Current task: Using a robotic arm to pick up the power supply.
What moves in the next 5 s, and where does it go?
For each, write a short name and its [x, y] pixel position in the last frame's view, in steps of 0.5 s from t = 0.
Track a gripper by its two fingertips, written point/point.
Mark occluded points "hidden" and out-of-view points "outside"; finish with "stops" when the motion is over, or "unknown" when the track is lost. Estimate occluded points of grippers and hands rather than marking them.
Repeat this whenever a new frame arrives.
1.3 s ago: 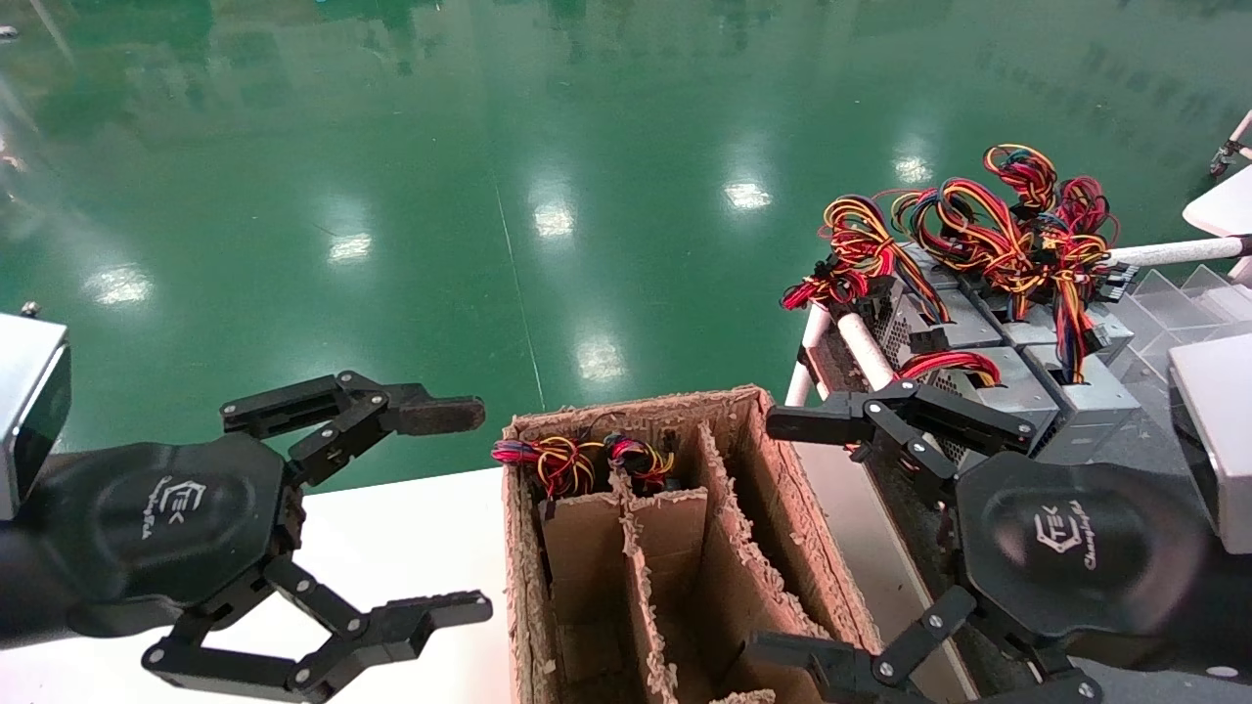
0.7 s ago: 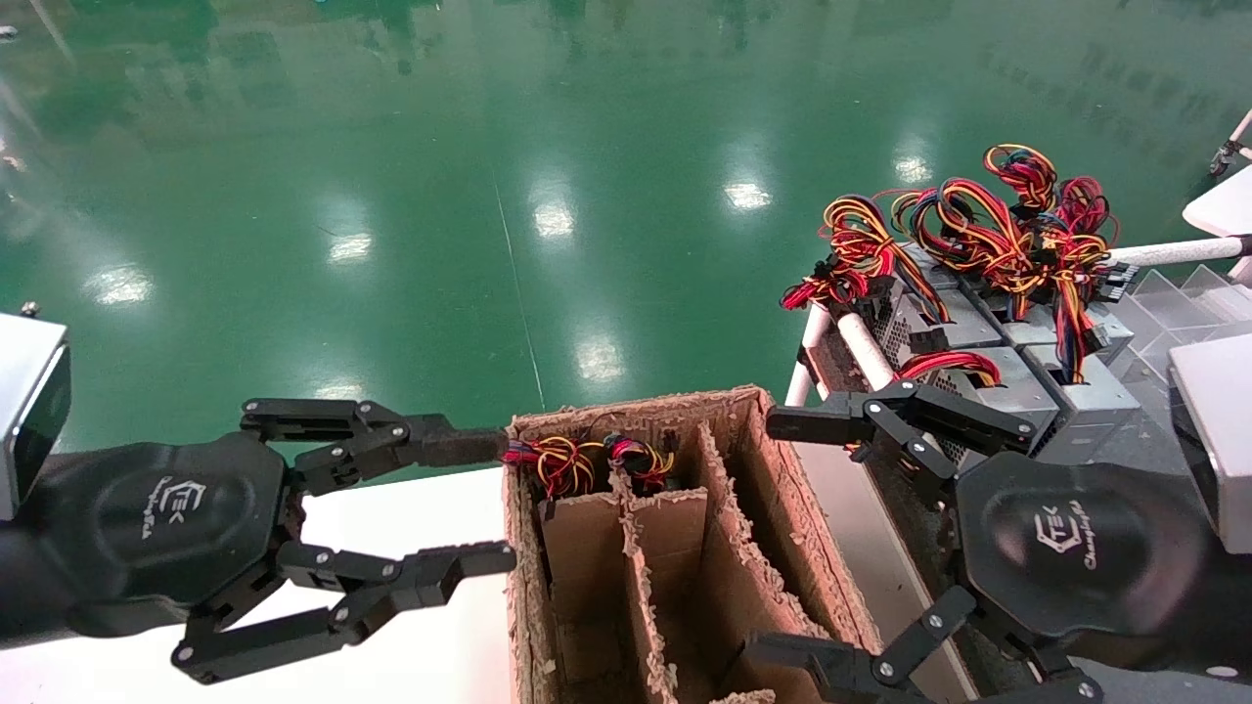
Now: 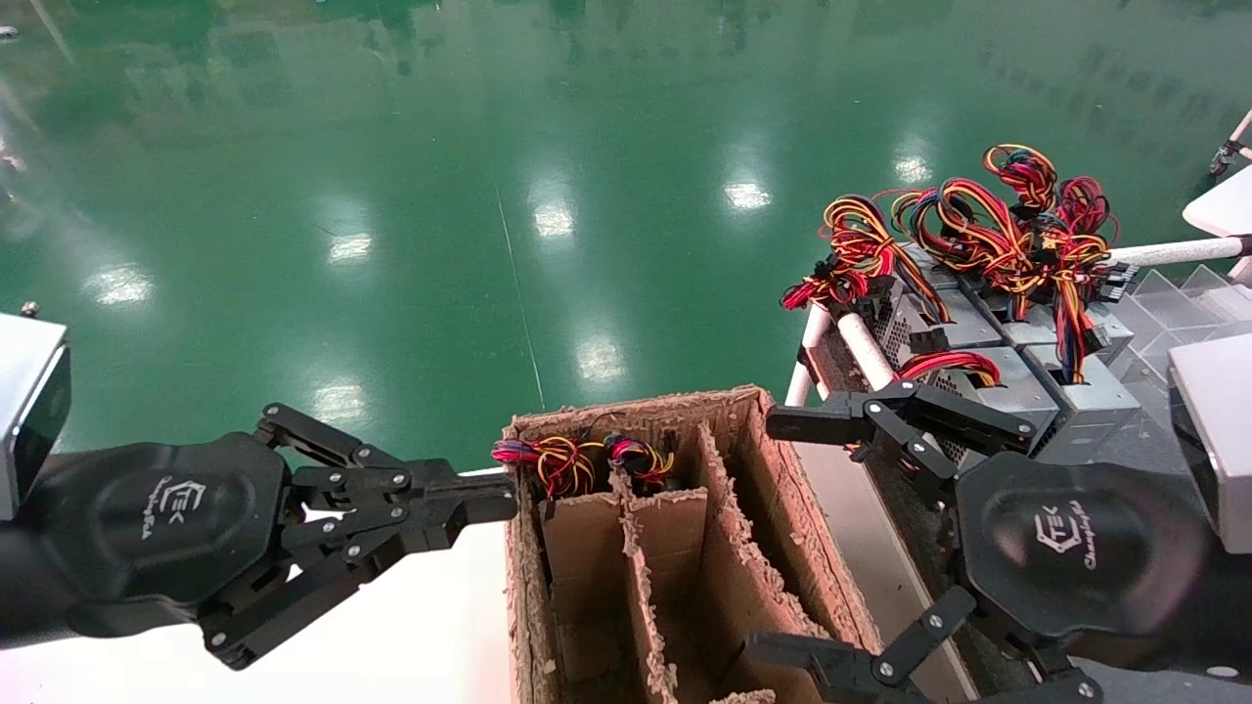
grey power supply with coloured cables: [653, 499] [653, 499] [653, 499] [653, 499] [653, 499] [653, 499] [653, 499] [653, 499] [652, 495] [655, 483] [691, 393]
robot's left gripper: [519, 511]/[517, 483] [519, 504]/[518, 490] [518, 524]/[514, 470] [505, 571]/[498, 432] [486, 608]/[479, 408] [481, 616]/[474, 403] stops
robot's right gripper: [793, 649]/[796, 475] [792, 648]/[796, 475] [781, 620]/[791, 464] [746, 546]/[771, 440] [716, 499]/[750, 420] [653, 484]/[691, 423] [628, 488]/[661, 433] [628, 477]/[650, 442] [632, 464]/[640, 451] [637, 434]/[643, 424] [698, 289]/[704, 281]

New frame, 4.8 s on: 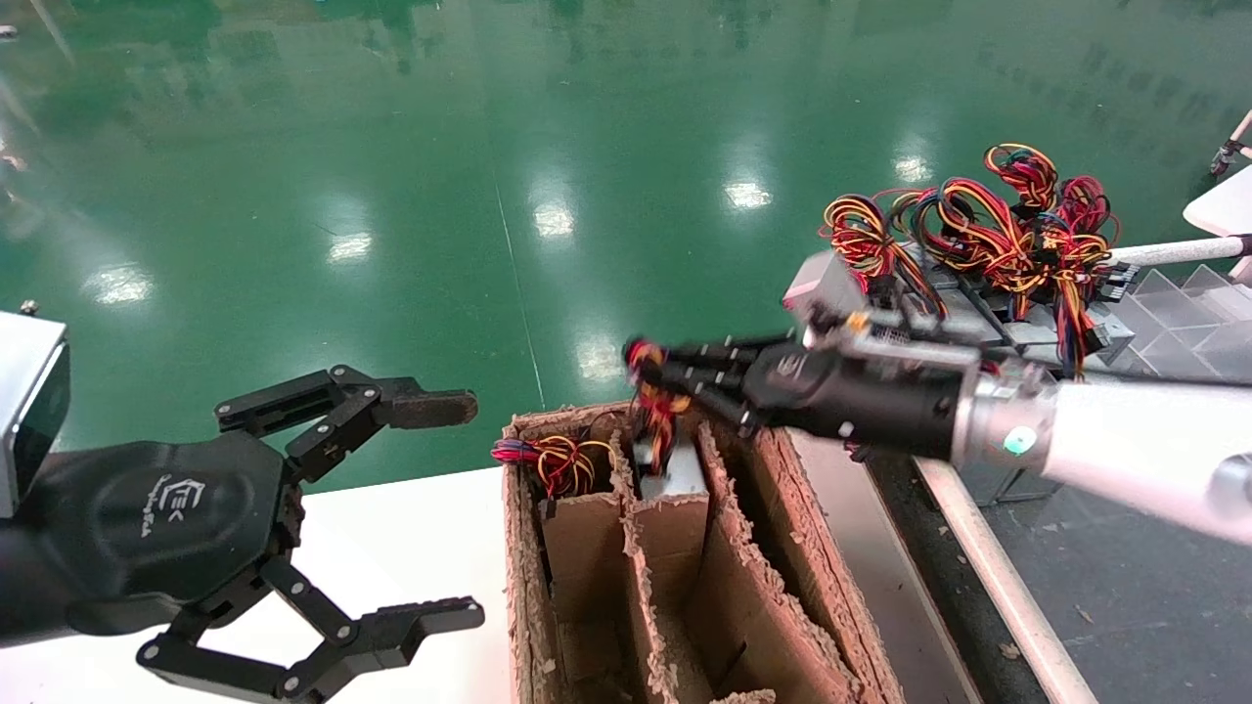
grey power supply with coloured cables: [665, 458] [750, 293] [910, 113] hidden hidden hidden [1146, 368] [1158, 381] [1170, 417] [1162, 446] [1144, 427]
robot's right gripper: [663, 368]/[669, 359] [779, 131]/[786, 123] outside outside outside outside [1245, 247]/outside outside outside outside [1231, 262]/[1240, 259]

